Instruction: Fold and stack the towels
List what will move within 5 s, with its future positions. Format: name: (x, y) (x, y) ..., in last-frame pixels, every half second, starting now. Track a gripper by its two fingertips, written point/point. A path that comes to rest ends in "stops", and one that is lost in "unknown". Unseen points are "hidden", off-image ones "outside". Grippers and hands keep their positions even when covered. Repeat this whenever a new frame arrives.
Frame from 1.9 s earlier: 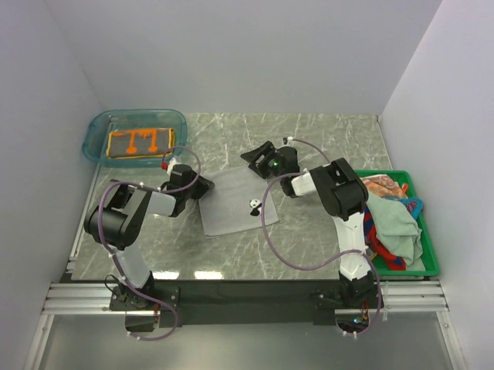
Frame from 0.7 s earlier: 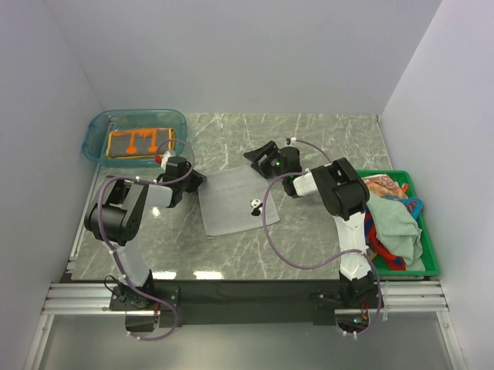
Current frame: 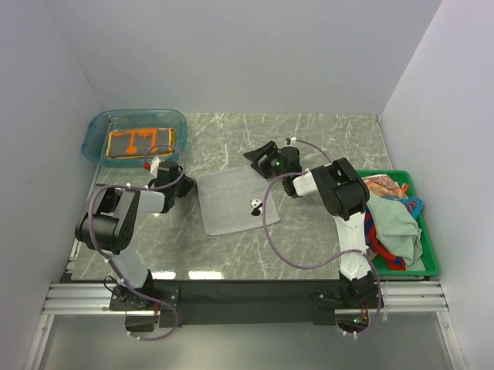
grey towel with panda print: (236, 200) (236, 200) (236, 200) (237, 202) (243, 222) stops
robot's left gripper: (192, 183)/(194, 181) (182, 184)/(190, 176) (199, 189)/(213, 180) (212, 212)/(226, 208) (216, 230)/(235, 228) (195, 196)/(217, 190) (195, 198)/(216, 192) (194, 202)/(214, 196) (192, 202)/(213, 197) (198, 195)/(217, 193) (199, 191)/(211, 192)
robot's right gripper: (245, 155)/(252, 164) (243, 155)/(252, 164) (257, 157)/(265, 159) (262, 205)/(269, 204) (267, 232)/(274, 231) (269, 188)/(282, 186) (267, 192)/(278, 187) (266, 191)/(274, 185) (267, 189)/(270, 187) stops

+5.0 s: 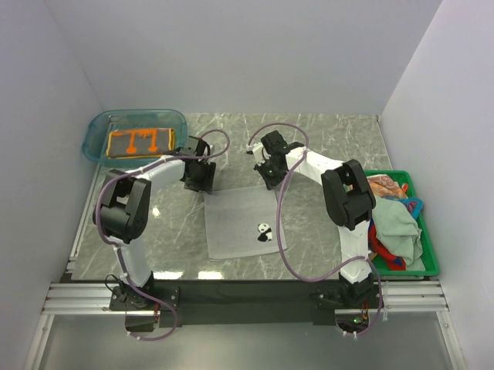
grey towel with panda print: (244, 223) (244, 223) (244, 223) (244, 222) (244, 212) (246, 199) (247, 196) (248, 204) (248, 207) (248, 209) (246, 211)
robot's left gripper: (199, 191)/(211, 192) (201, 193)/(210, 195) (204, 194)/(211, 195) (209, 195)/(209, 195) (207, 181)/(207, 181) (211, 168)/(211, 168) (211, 167)/(211, 167) (212, 188)/(212, 188) (212, 196)/(212, 196) (210, 201)/(210, 201) (209, 210)/(210, 210)
robot's right gripper: (268, 189)/(268, 189) (268, 189)/(268, 189) (268, 189)/(268, 189) (268, 189)/(268, 189) (272, 182)/(272, 182) (278, 167)/(278, 167) (282, 168)/(282, 168) (285, 183)/(285, 183) (285, 191)/(285, 191) (285, 199)/(285, 199) (287, 211)/(288, 210)

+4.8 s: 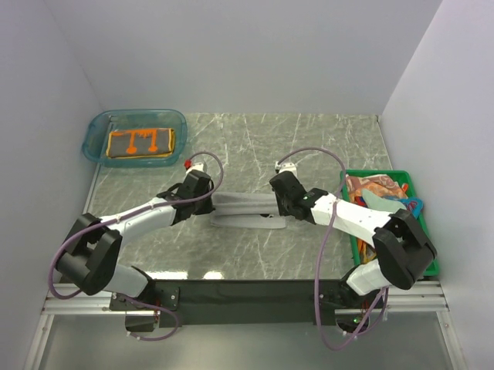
robot's left gripper: (211, 206)/(211, 206) (195, 215)/(212, 212) (212, 202)/(217, 201) (214, 223)/(215, 223) (205, 210)/(221, 204) (212, 199)/(214, 198) (210, 197)/(214, 195) (214, 207)/(220, 204) (196, 221)/(211, 210) (151, 194)/(170, 177) (140, 206)/(159, 188)
robot's right gripper: (286, 206)/(286, 206) (288, 216)/(296, 214) (265, 200)/(269, 199) (279, 214)/(281, 215) (271, 190)/(277, 192) (259, 194)/(264, 197) (266, 184)/(270, 187) (264, 205)/(267, 208) (268, 205)/(273, 207) (212, 209)/(228, 198) (200, 234)/(209, 221)

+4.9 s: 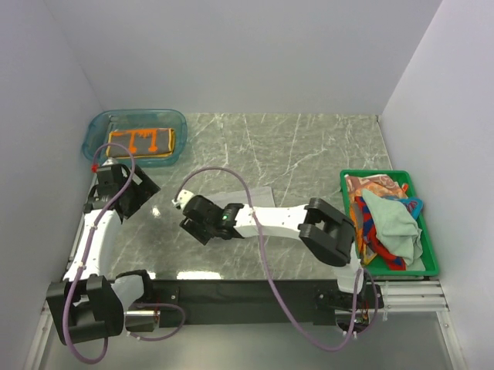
grey towel with panda print: (239, 208) (240, 207) (241, 206) (243, 203) (243, 204) (241, 205) (241, 205) (241, 205) (232, 194) (208, 163) (175, 143)
robot's left gripper: (139, 206)/(158, 188) (142, 205)/(160, 188) (145, 204)/(163, 187) (175, 215)/(191, 200) (200, 219)/(215, 204) (208, 220)/(220, 204) (216, 218)/(223, 205) (216, 214)/(216, 214) (209, 195)/(209, 195) (183, 149)/(183, 149) (147, 130)/(147, 130)
robot's right gripper: (200, 234)/(210, 221) (202, 232)/(211, 220) (206, 225)/(206, 225) (213, 225)/(213, 225) (213, 225)/(213, 225) (213, 221)/(213, 221) (213, 219)/(213, 219) (214, 222)/(216, 220) (223, 211)/(240, 201) (235, 218)/(254, 206) (233, 219)/(252, 207)

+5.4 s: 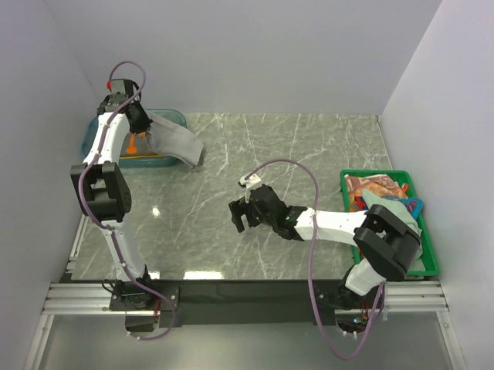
grey towel with panda print: (174, 140) (180, 133) (178, 130) (169, 130) (161, 134) (154, 139) (154, 136) (152, 130) (151, 127) (150, 126) (143, 128)
robot's left gripper: (148, 129)/(148, 129) (163, 116)/(163, 116) (156, 120)/(156, 120) (142, 123)/(142, 123) (132, 125)/(132, 125) (128, 133)/(128, 133) (127, 128)/(127, 128) (130, 116)/(130, 116) (130, 115)/(130, 115) (131, 112)/(131, 111) (118, 115)/(118, 114)

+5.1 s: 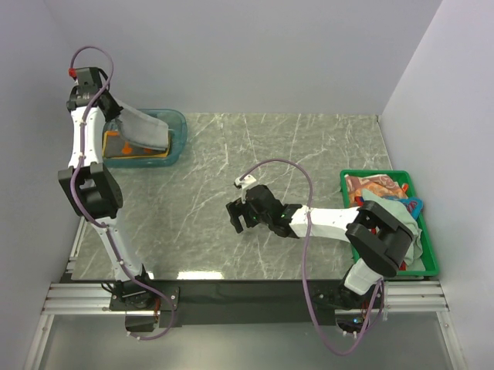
grey towel with panda print: (142, 128) (144, 139) (138, 139) (131, 141) stops
robot's left gripper: (117, 115)/(117, 115) (121, 133)/(122, 133) (112, 132)/(113, 131) (100, 136)/(115, 129) (121, 129)/(138, 121) (158, 138)/(168, 135) (162, 147)/(164, 146) (158, 151)/(171, 149) (135, 119)/(159, 110) (147, 187)/(172, 179) (158, 189)/(183, 184)
robot's right gripper: (231, 221)/(249, 209) (231, 221)/(249, 209) (231, 221)/(249, 209) (231, 221)/(249, 209) (231, 221)/(248, 209) (231, 222)/(248, 210) (230, 221)/(247, 209) (230, 221)/(247, 209) (237, 191)/(260, 180) (345, 169)/(370, 182) (376, 211)/(386, 224)

